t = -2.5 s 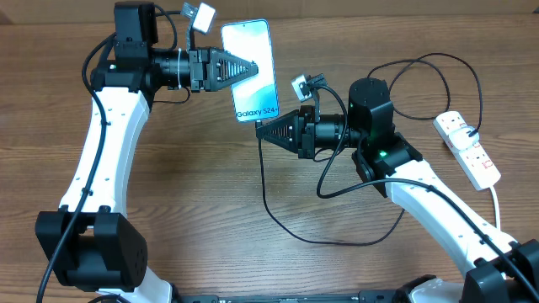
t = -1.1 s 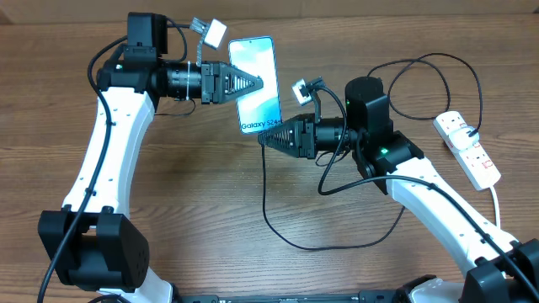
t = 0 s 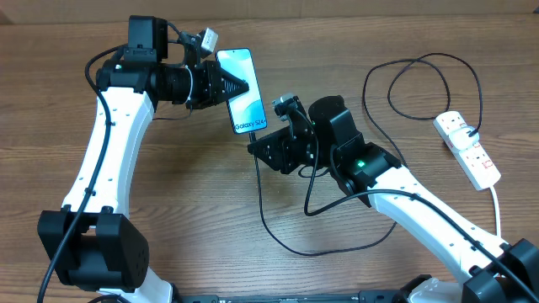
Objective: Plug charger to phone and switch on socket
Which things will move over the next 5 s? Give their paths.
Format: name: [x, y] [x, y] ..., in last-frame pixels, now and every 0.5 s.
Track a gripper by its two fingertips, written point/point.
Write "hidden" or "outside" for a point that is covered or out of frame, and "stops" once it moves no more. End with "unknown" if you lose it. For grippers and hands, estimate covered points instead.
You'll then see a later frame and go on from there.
Galaxy smartphone: [242, 91] [251, 94] [252, 95] [252, 97] [255, 99] [255, 98] [255, 100] [265, 113] [275, 140] [275, 164] [274, 170]
black charging cable plug: [253, 137] [259, 141] [260, 142] [260, 144] [260, 146] [261, 145] [261, 147] [270, 158] [276, 181] [274, 201] [270, 206]
robot's left gripper: [244, 88]/[244, 88] [254, 92]/[255, 92] [255, 92]/[255, 92] [257, 97]/[257, 97] [259, 101]/[260, 101] [259, 102]/[259, 102] [258, 105]/[259, 106] [265, 116]/[265, 116] [276, 153]/[277, 153] [270, 173]/[275, 172] [260, 172]/[276, 170]
robot's right gripper: [252, 148]/[261, 142] [253, 147]/[259, 142] [257, 150]/[258, 149] [255, 152]/[256, 151] [256, 152]/[257, 152] [257, 149]/[257, 149] [254, 151]/[266, 145] [271, 144]/[297, 132] [300, 153]/[340, 144] [304, 146]/[345, 139] [301, 138]/[342, 130]

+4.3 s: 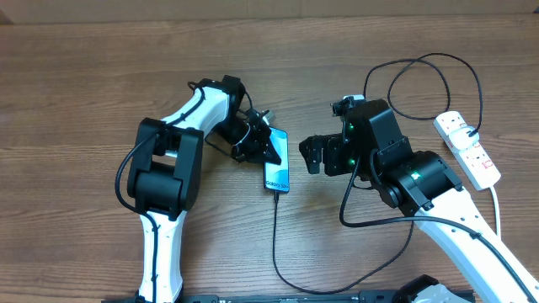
Galaxy smartphone: [276, 160] [272, 170] stops
black charging cable plug: [276, 197] [269, 207] stops
robot's left gripper: [278, 164]/[278, 163] [262, 175]/[276, 173] [259, 170]/[277, 168] [245, 162]/[280, 159] [205, 116]/[249, 117] [123, 136]/[182, 131] [94, 168]/[156, 163] stops
robot's right gripper: [305, 149]/[346, 141] [302, 141]/[343, 134] [298, 130]/[339, 123] [342, 148]/[383, 164] [451, 159]/[479, 200] [486, 157]/[501, 187] [485, 149]/[485, 149] [482, 150]/[482, 150] [480, 144]/[481, 144] [478, 144]/[478, 144] [474, 148]/[474, 148]

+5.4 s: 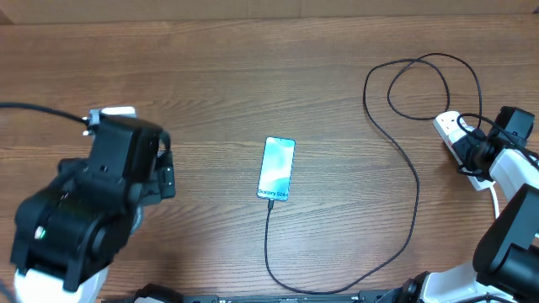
robot's left gripper: [90, 171]/[153, 165] [40, 226]/[112, 210] outside/[70, 272] outside outside outside outside [67, 212]/[108, 187] [109, 189]/[144, 170] [118, 191]/[151, 173] [117, 191]/[151, 173]
robot's right gripper: [464, 155]/[464, 155] [446, 165]/[446, 165] [458, 92]/[458, 92] [474, 38]/[485, 39] [454, 47]/[497, 48] [454, 73]/[512, 67] [446, 136]/[511, 113] [456, 150]/[527, 123] [470, 160]/outside [473, 156]/outside [507, 214]/outside

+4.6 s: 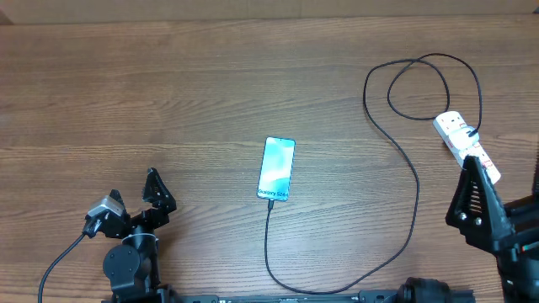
robot's right gripper: [470, 155]/outside outside outside outside outside [497, 174]/[528, 168] [441, 155]/[464, 164] [424, 160]/[447, 178] [422, 161]/[448, 177] [409, 164]/[450, 173] [409, 164]/[450, 173]

